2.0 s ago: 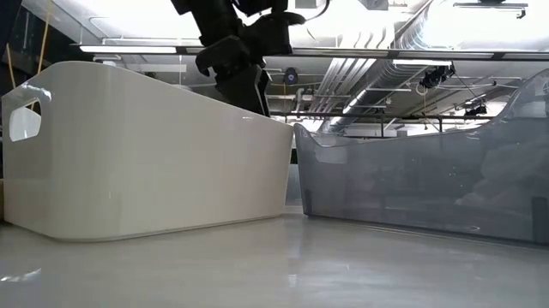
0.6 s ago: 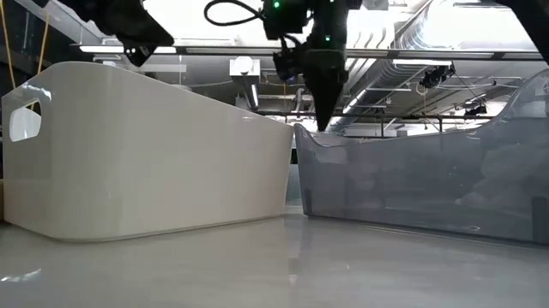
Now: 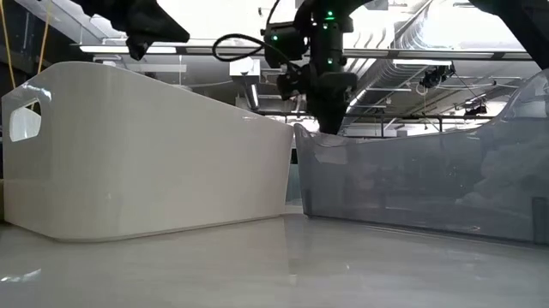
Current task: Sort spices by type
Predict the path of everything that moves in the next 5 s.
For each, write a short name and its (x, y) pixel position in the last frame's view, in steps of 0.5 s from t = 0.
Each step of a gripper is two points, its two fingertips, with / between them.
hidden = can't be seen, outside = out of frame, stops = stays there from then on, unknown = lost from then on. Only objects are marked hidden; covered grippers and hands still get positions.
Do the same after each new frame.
robot's left gripper: (188, 38)/(188, 38) (192, 40)/(192, 40) (198, 14)/(198, 13) (199, 23)/(199, 23) (181, 114)/(182, 113) (161, 125)/(169, 126) (149, 133)/(149, 133) (148, 142)/(148, 142) (151, 144)/(151, 144) (171, 143)/(171, 143) (202, 115)/(202, 115)
robot's right gripper: (329, 148)/(329, 148) (317, 147)/(317, 147) (315, 157)/(315, 157) (326, 148)/(326, 148) (323, 105)/(323, 105) (314, 96)/(314, 96) (314, 97)/(314, 97) (310, 96)/(310, 96) (310, 96)/(310, 96) (306, 95)/(306, 95) (302, 94)/(302, 94)

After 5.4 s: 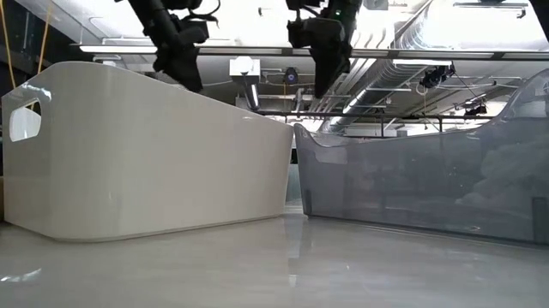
red-brown spice jar with yellow lid: hidden hidden hidden hidden (177, 41) (173, 60) hidden hidden hidden hidden hidden
robot's left gripper: (195, 92)/(200, 90) (177, 134)/(192, 130) (174, 155)/(189, 154) (179, 144)/(187, 143) (181, 46)/(169, 34) (184, 53)/(153, 45) (199, 112)/(165, 114) (203, 114)/(162, 117) (205, 89)/(164, 88) outside (206, 6)/outside
robot's right gripper: (317, 98)/(317, 98) (330, 100)/(330, 100) (330, 97)/(331, 97) (339, 79)/(339, 79) (336, 64)/(336, 64) (336, 64)/(336, 64) (348, 28)/(348, 28) (372, 4)/(372, 4) (396, 4)/(396, 4) outside outside

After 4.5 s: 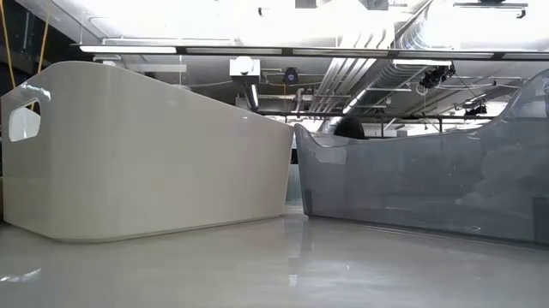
robot's left gripper: outside (206, 6)/outside (207, 7)/outside (206, 7)/outside (206, 7)/outside (206, 7)/outside (206, 7)/outside (206, 8)/outside (206, 8)/outside (206, 8)/outside (193, 19)/outside
robot's right gripper: outside outside outside outside outside outside outside/(306, 26) (281, 95)/(290, 111) (276, 94)/(286, 111) stops

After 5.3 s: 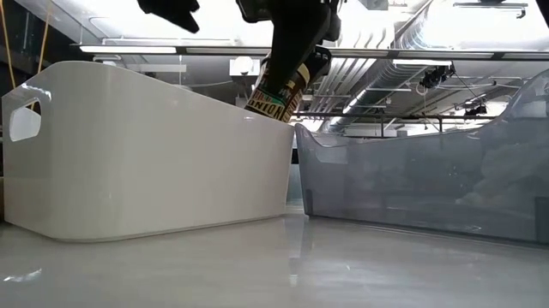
onion spice jar with yellow lid: (274, 99) (273, 99) (274, 100) (283, 108) (272, 128) (245, 137) (239, 139) stops
robot's left gripper: (198, 31)/(198, 13) (226, 47)/(230, 20) (251, 83)/(251, 83) (255, 95)/(255, 95) (254, 97)/(254, 97) (242, 78)/(242, 78) (199, 32)/(199, 32) (181, 7)/(181, 7) (190, 22)/(190, 22) (244, 36)/(244, 36) (228, 30)/(228, 30)
robot's right gripper: (275, 96)/(283, 111) (274, 95)/(282, 111) (274, 96)/(283, 111) (282, 99)/(288, 114) (282, 97)/(290, 117) (262, 84)/(273, 108) (291, 41)/(293, 69) (358, 88)/(360, 88) (413, 124)/(448, 127) (423, 126)/(454, 126) (439, 129)/(440, 129)

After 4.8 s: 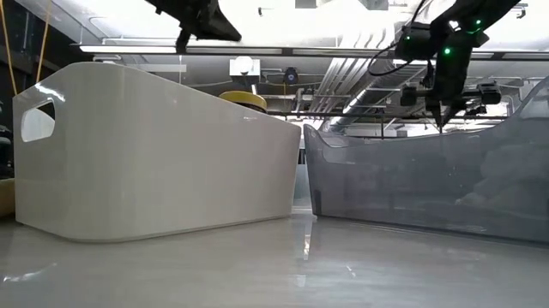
robot's left gripper: (239, 40)/(239, 40) (214, 26)/(214, 26) (210, 31)/(210, 31) (206, 39)/(206, 39) stops
robot's right gripper: (439, 125)/(443, 125) (438, 137)/(438, 137) (440, 140)/(440, 140) (441, 150)/(441, 150) (428, 154)/(428, 154) (413, 155)/(413, 155) (389, 153)/(389, 153) (374, 153)/(374, 153) (403, 117)/(403, 117) (387, 108)/(391, 114) (423, 158)/(423, 172)

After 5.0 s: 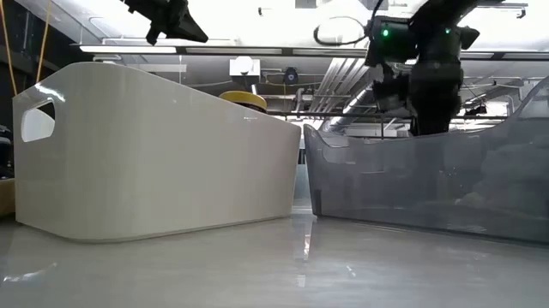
dark pepper jar with yellow lid: hidden hidden hidden (317, 72) (281, 52) (266, 33) (256, 20) (247, 13) (237, 5) (232, 1) hidden
robot's left gripper: (206, 40)/(206, 40) (203, 47)/(203, 47) (211, 39)/(213, 37) (237, 33)/(240, 24) (246, 16)/(244, 4) (247, 24)/(248, 23) (252, 19)/(249, 14) (249, 23)/(250, 18) (201, 51)/(205, 52) outside outside
robot's right gripper: (423, 158)/(423, 172) (427, 204)/(422, 202) (414, 166)/(412, 167) (328, 86)/(327, 92) (294, 73)/(292, 77) (277, 53)/(279, 61) (271, 46)/(276, 54) (274, 51)/(278, 53) (303, 56)/(306, 58) outside/(271, 3) outside

